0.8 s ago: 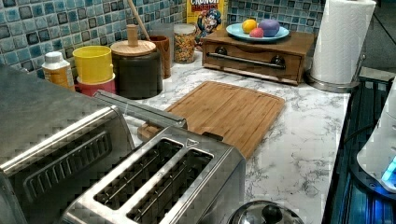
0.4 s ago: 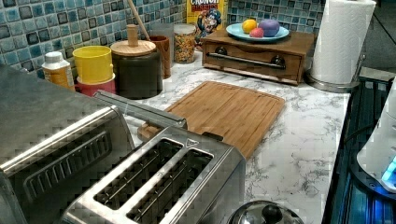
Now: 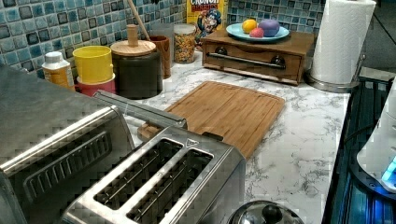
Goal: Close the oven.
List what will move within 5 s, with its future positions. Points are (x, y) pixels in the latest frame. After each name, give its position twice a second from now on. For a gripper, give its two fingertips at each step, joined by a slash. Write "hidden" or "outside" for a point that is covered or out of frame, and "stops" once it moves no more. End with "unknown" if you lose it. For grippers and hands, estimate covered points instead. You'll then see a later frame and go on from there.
black robot gripper: outside outside (171, 56)/(168, 53) (160, 56)/(157, 54) (161, 74)/(157, 71) (162, 91)/(158, 89) (160, 102)/(156, 99) (147, 118)/(144, 115) stops

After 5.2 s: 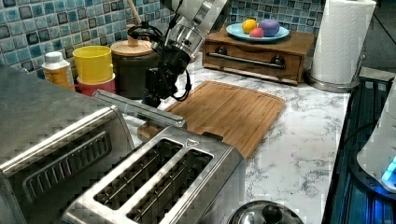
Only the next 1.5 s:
glass oven door with metal handle: (123, 132) (121, 129) (119, 126) (116, 123)
black robot gripper: (145, 120)/(142, 117) (145, 114)/(141, 112) (136, 106)/(132, 104) (131, 99)/(127, 97)

